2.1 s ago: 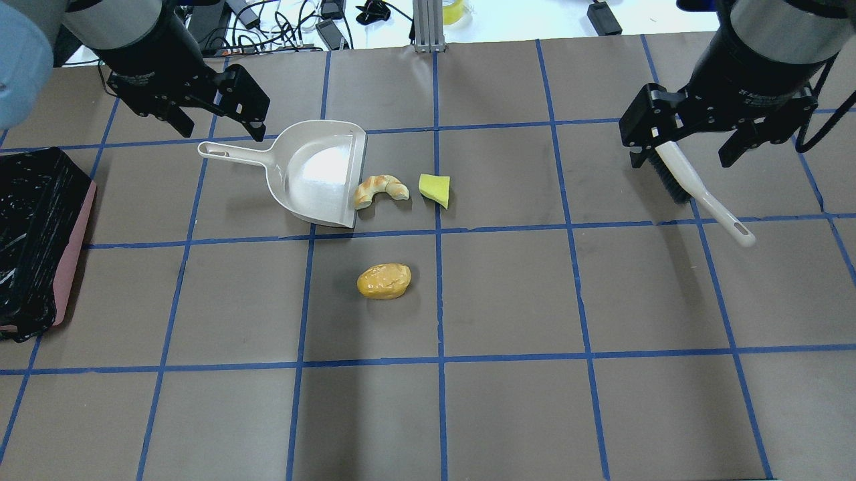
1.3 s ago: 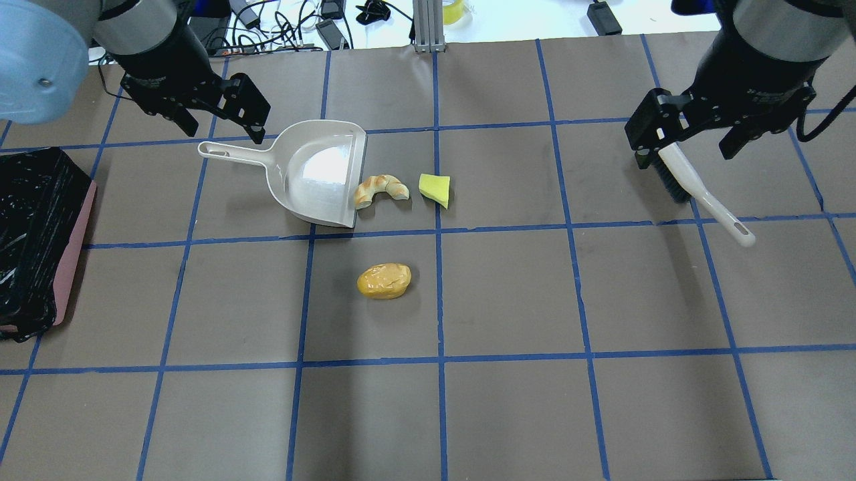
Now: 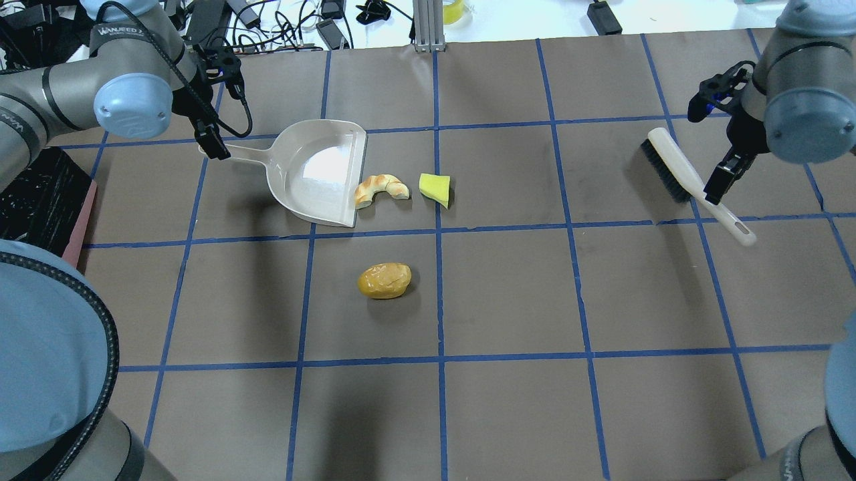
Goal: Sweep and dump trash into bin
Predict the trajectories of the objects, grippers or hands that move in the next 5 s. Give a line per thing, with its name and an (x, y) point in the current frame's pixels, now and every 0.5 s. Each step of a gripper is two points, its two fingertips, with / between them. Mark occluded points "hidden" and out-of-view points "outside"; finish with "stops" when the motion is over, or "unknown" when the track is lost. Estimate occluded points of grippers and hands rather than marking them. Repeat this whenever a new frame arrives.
white brush with black bristles: (691, 183) (687, 187) (682, 192) (685, 187) (656, 168) (581, 186) (490, 203) (426, 197) (370, 178) (323, 181) (337, 174)
croissant: (381, 190) (381, 190) (381, 190) (385, 175) (387, 158) (387, 158) (387, 158) (376, 155) (344, 145) (296, 159) (300, 162)
yellow sponge piece: (435, 190) (435, 190) (435, 190) (435, 190) (435, 190) (435, 190) (435, 190) hidden hidden hidden (293, 190)
robot's left gripper: (216, 120)/(228, 156) (229, 133)/(231, 169) (237, 141)/(238, 173) (238, 152)/(238, 168) (236, 154)/(237, 167) (237, 165)/(236, 179) (236, 169)/(236, 182) (231, 169)/(230, 182) stops
robot's right gripper: (712, 200)/(741, 168) (706, 232)/(732, 201) (717, 232)/(733, 214) (725, 223)/(734, 214) (685, 210)/(698, 203) (588, 234)/(603, 229) (482, 250)/(497, 249) (426, 237)/(440, 238) (351, 218)/(364, 219) (306, 225)/(320, 227) (327, 219)/(343, 219)

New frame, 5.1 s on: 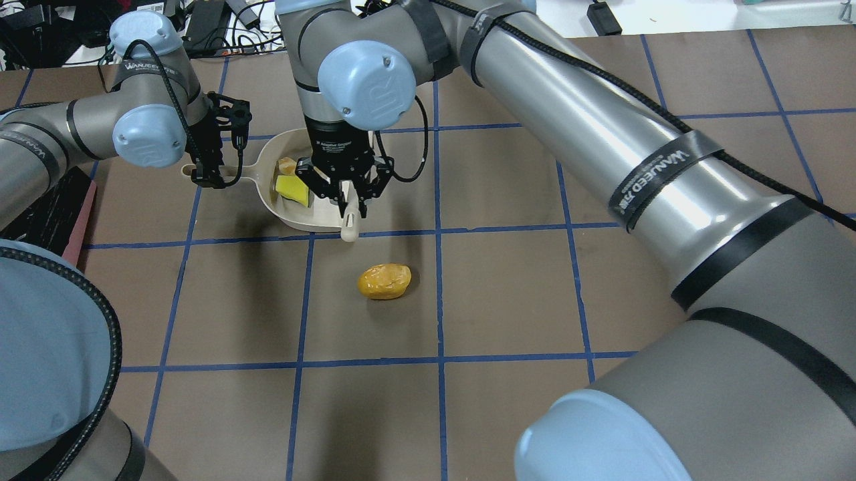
beige dustpan: (290, 179) (289, 213) (288, 247) (287, 264) (282, 259) (270, 245) (256, 223) (241, 201) (183, 169) (99, 155) (15, 179)
white brush with black bristles: (345, 171) (380, 231) (416, 291) (399, 321) (344, 311) (335, 282) (395, 238) (455, 193) (537, 165) (618, 152) (675, 157)
croissant: (305, 162) (303, 193) (302, 225) (299, 242) (296, 243) hidden hidden (241, 174) (184, 149) (92, 137) (4, 155)
yellow sponge piece: (293, 190) (289, 223) (285, 256) (283, 273) (276, 267) (259, 253) (244, 234) (228, 215) (170, 189) (126, 171) hidden
yellow-brown potato: (384, 281) (384, 281) (384, 281) (384, 281) hidden hidden hidden (257, 204) (198, 180) (104, 172) (15, 194)
robot's left gripper: (225, 173)/(224, 187) (219, 197)/(216, 211) (212, 248)/(209, 264) (211, 260)/(208, 276) (208, 252)/(205, 268) (195, 240)/(193, 256) (189, 238)/(189, 254) (172, 226)/(173, 242) (102, 210)/(107, 224) (5, 207)/(12, 220) outside
robot's right gripper: (346, 215)/(362, 215) (427, 263)/(445, 263) (428, 352)/(445, 355) (380, 380)/(397, 383) (324, 350)/(339, 352) (305, 331)/(321, 332) (354, 296)/(370, 296) (447, 246)/(464, 245) (551, 203)/(569, 202) (635, 199)/(653, 198) (685, 196)/(701, 196)

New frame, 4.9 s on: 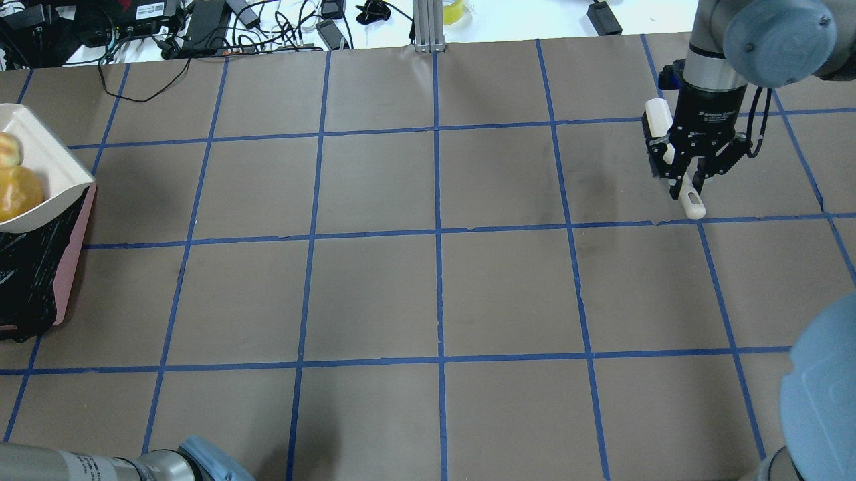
beige dustpan: (20, 171) (3, 195) hidden hidden hidden hidden hidden hidden hidden hidden (41, 122)
white brush with black bristles: (670, 155) (686, 162) (693, 169) (689, 173) (686, 177) stops
robot's right gripper: (674, 197)/(691, 196) (700, 204)/(715, 202) (702, 209)/(718, 207) (700, 213)/(715, 211) (694, 213)/(721, 210) (691, 202)/(734, 198) (721, 160)/(784, 152) (692, 143)/(764, 129) (613, 154)/(688, 147) (594, 124)/(668, 118) (591, 114)/(665, 108)

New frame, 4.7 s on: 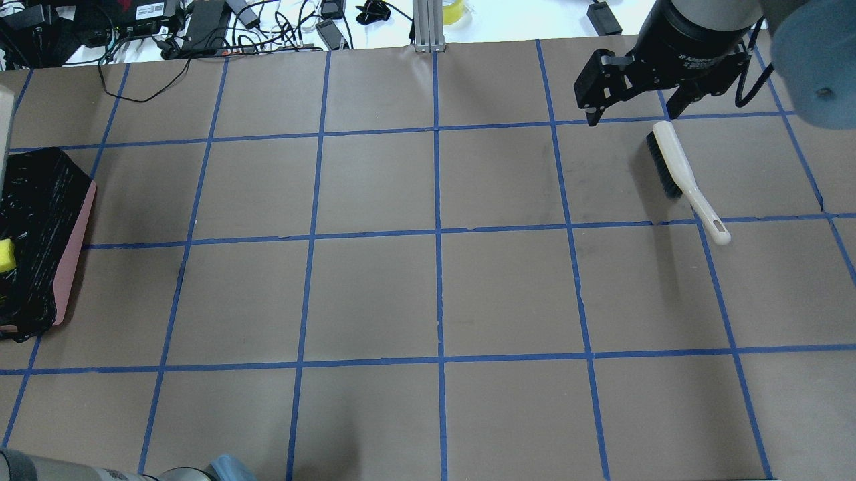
beige dustpan: (1, 134) (75, 112) (182, 124) (272, 139) (285, 151) (298, 162) (305, 168) stops
robot's left gripper: outside outside (118, 123)/(119, 139) (208, 149)/(209, 163) (234, 159)/(234, 172) (237, 163)/(235, 176) (238, 161)/(235, 181) (235, 137)/(231, 176) (246, 109)/(260, 152) (213, 108)/(255, 141) (179, 144)/(243, 153)

